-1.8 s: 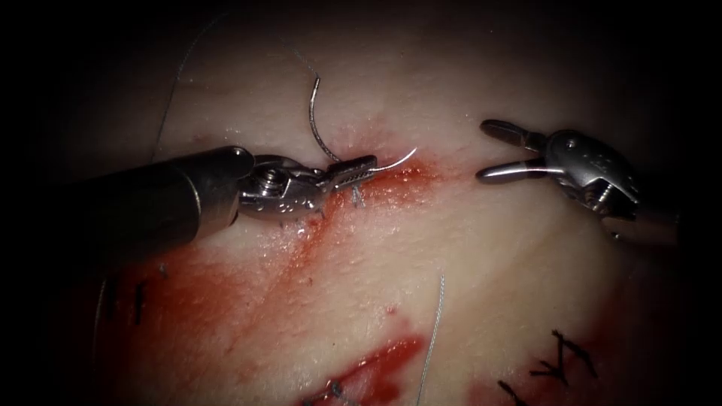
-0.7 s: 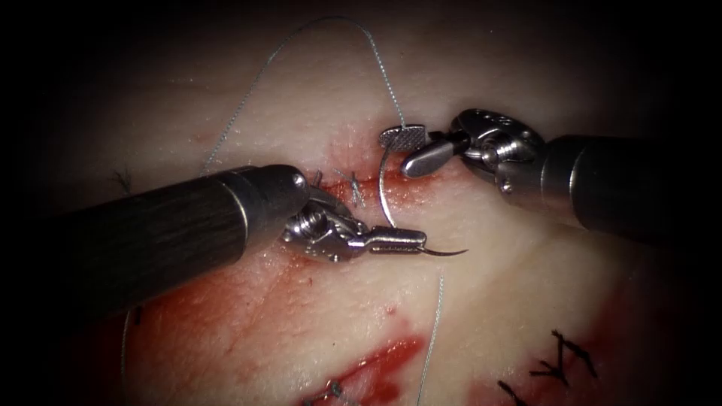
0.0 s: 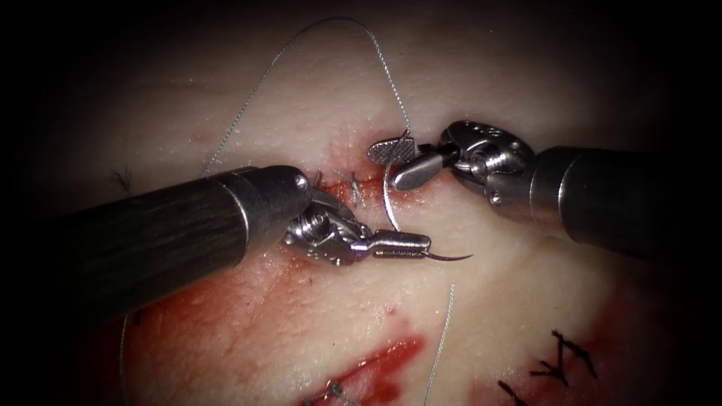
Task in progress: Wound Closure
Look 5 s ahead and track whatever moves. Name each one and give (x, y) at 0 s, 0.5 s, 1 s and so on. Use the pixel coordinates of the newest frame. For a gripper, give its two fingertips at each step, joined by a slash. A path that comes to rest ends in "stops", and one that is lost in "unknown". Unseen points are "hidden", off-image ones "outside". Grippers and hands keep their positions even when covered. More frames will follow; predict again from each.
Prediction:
curved suture needle: (400, 219) (402, 221) (402, 217) (411, 188) stops
gray suture thread: (238, 117) (238, 118) (244, 121) (283, 122) (286, 122) (289, 121) (292, 121) (296, 121) (294, 121) stops
left gripper: (429, 241)/(428, 254) (432, 245)/(430, 257) (432, 233)/(421, 272) (416, 195)/(405, 265) (416, 194)/(413, 261) (422, 203)/(420, 255) (429, 214)/(427, 247) (435, 226)/(433, 240) stops
right gripper: (369, 152)/(395, 184) (362, 159)/(385, 191) (364, 169)/(370, 183) (385, 147)/(382, 157) (381, 144)/(379, 153) (378, 142)/(378, 157) (376, 140)/(377, 163) (373, 139)/(377, 169) (387, 135)/(395, 162) (387, 139)/(394, 161) (381, 148)/(384, 160)

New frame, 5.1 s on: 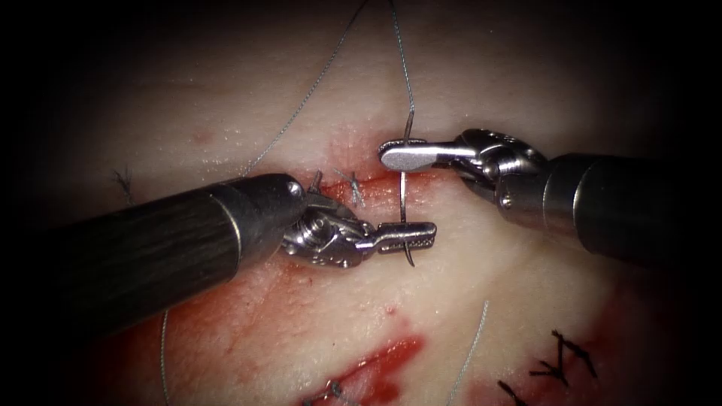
curved suture needle: (405, 189) (405, 173) (405, 156) (407, 139) (411, 128) (397, 134) (390, 131) (388, 131) (385, 131) (382, 134) (376, 155)
gray suture thread: (288, 122) (277, 123) (266, 123) (257, 124) (251, 123) (238, 129) (231, 135) (229, 136) (227, 137) (226, 139) (223, 156)
left gripper: (434, 228)/(432, 242) (425, 224)/(424, 247) (417, 221)/(415, 251) (408, 213)/(408, 248) (401, 196)/(403, 219) (390, 196)/(394, 212) (390, 206)/(394, 223) (390, 208)/(393, 225) (390, 210)/(392, 227) (389, 211)/(391, 229) (384, 210)/(387, 230)
right gripper: (380, 150)/(382, 160) (383, 133)/(384, 145) (385, 116)/(385, 130) (389, 99)/(387, 114) (391, 87)/(390, 103) (376, 92)/(376, 108) (371, 91)/(370, 107) (368, 94)/(367, 109) (364, 97)/(364, 111) (360, 103)/(360, 116) (355, 129)/(355, 142)

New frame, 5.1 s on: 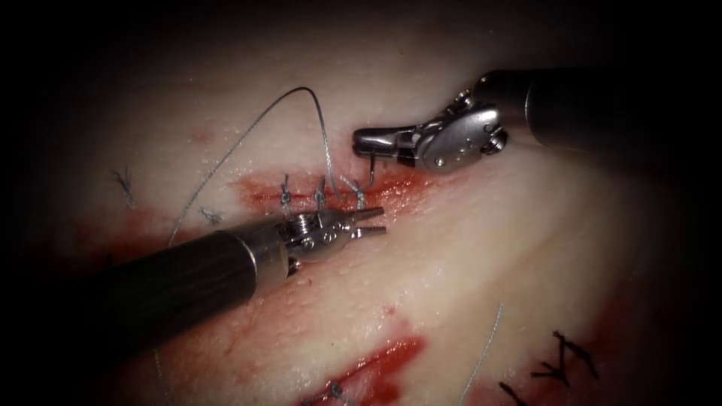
curved suture needle: (375, 159) (381, 145) (380, 147) (378, 167) (379, 173) (387, 204) (387, 189) (387, 177) (388, 169) (393, 182) (408, 230)
gray suture thread: (222, 160) (229, 139) (230, 131) (232, 129) (250, 126) (241, 147) (257, 135) (266, 129) (270, 127) (268, 132) (232, 148)
left gripper: (382, 210)/(386, 230) (393, 212)/(396, 230) (389, 211)/(392, 230) (377, 215)/(379, 235) (372, 218)/(375, 236) (362, 213)/(363, 237) (381, 199)/(379, 238) (395, 192)/(393, 226) (406, 190)/(407, 207) (418, 206)/(420, 220) (437, 259)/(437, 276)
right gripper: (354, 135)/(354, 148) (360, 120)/(360, 134) (357, 113)/(356, 129) (352, 116)/(351, 133) (352, 123)/(352, 135) (355, 156)/(358, 186) (414, 115)/(420, 142) (438, 102)/(444, 127) (438, 107)/(444, 133) (440, 115)/(445, 137) (445, 131)/(446, 140)

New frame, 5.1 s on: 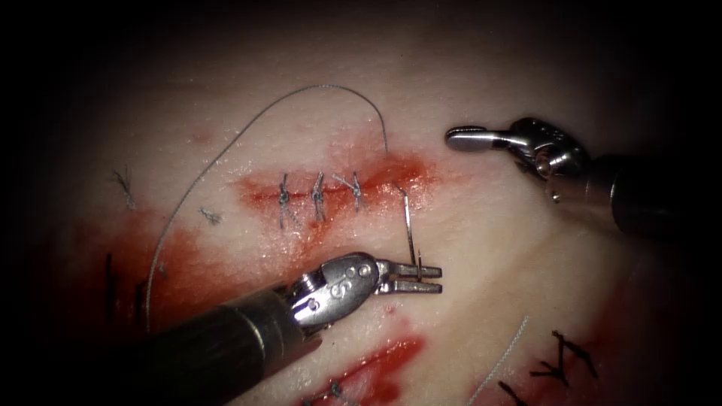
curved suture needle: (412, 241) (417, 217) (423, 193) (432, 180) (435, 186) (438, 190) (442, 191) (441, 193) (437, 196) (433, 198) (419, 186)
gray suture thread: (223, 152) (221, 120) (218, 88) (219, 68) (221, 68) (222, 67) (223, 67) (221, 67) (217, 67) (214, 68) (205, 73)
left gripper: (441, 272)/(441, 289) (448, 249)/(448, 266) (454, 227)/(455, 243) (464, 214)/(465, 230) (466, 221)/(467, 237) (462, 219)/(463, 253) (447, 202)/(450, 282) (426, 194)/(429, 269) (401, 191)/(402, 229) (381, 187)/(381, 196) (377, 180)/(376, 188)
right gripper: (447, 134)/(446, 141) (442, 139)/(446, 150) (436, 144)/(447, 158) (429, 148)/(441, 166) (420, 155)/(434, 171) (415, 159)/(428, 174) (418, 159)/(424, 170) (416, 157)/(420, 168) (413, 153)/(416, 166) (409, 150)/(412, 165) (401, 135)/(402, 149)

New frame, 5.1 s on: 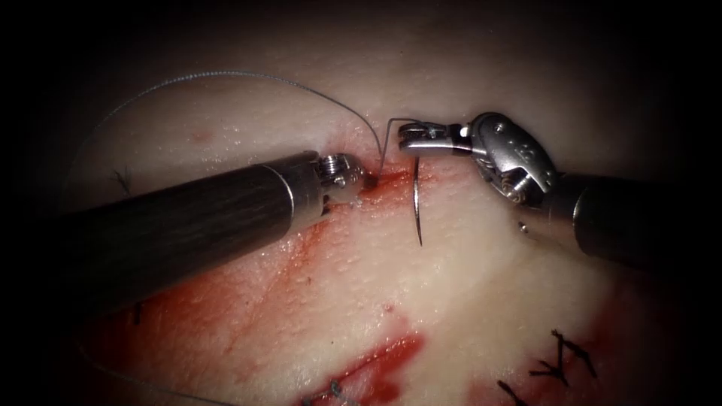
curved suture needle: (416, 183) (398, 155) (392, 158) (386, 162) (384, 162) (387, 160) (380, 167) (386, 165) (385, 173) (383, 178) (382, 184)
gray suture thread: (203, 74) (194, 87) (195, 86) (197, 86) (198, 80) (200, 77) (197, 83) (203, 73) (203, 76) (204, 72) (205, 69)
left gripper: (376, 178)/(375, 186) (373, 192)/(370, 200) (369, 187)/(368, 208) (364, 181)/(366, 217) (366, 199)/(374, 236) (394, 229)/(397, 254) (393, 231)/(396, 255) (390, 230)/(394, 251) (389, 228)/(393, 249) (384, 228)/(386, 249) (378, 229)/(380, 249)
right gripper: (399, 131)/(399, 145) (384, 107)/(382, 123) (376, 115)/(375, 131) (369, 123)/(368, 139) (368, 125)/(368, 141) (371, 123)/(371, 139) (359, 133)/(360, 149) (364, 125)/(365, 141) (364, 120)/(365, 135) (363, 127)/(365, 142) (363, 134)/(365, 149)

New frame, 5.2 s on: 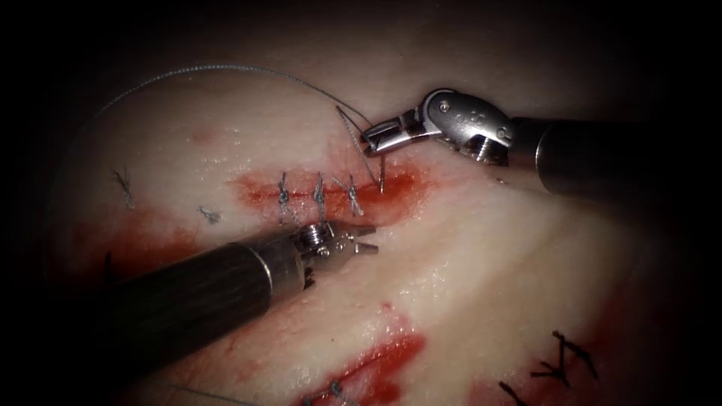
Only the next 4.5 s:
curved suture needle: (381, 186) (381, 189) (381, 191) (380, 194) (381, 186) (382, 196) (384, 209) (383, 233) (375, 299) (368, 334)
gray suture thread: (205, 68) (205, 66) (205, 64) (205, 62) (205, 61) (220, 49) (239, 34) (250, 21) (237, 17) (239, 17)
left gripper: (376, 229)/(378, 249) (372, 224)/(372, 249) (367, 218)/(367, 249) (363, 213)/(361, 249) (381, 206)/(379, 241) (389, 215)/(388, 244) (393, 229)/(394, 249) (395, 256)/(397, 270) (384, 331)/(383, 349) (370, 374)/(369, 395)
right gripper: (362, 136)/(365, 152) (370, 141)/(378, 164) (379, 145)/(391, 176) (387, 150)/(404, 187) (445, 125)/(460, 160) (450, 130)/(465, 167) (441, 144)/(457, 183) (429, 164)/(444, 208) (401, 199)/(411, 252) (387, 187)/(390, 241)

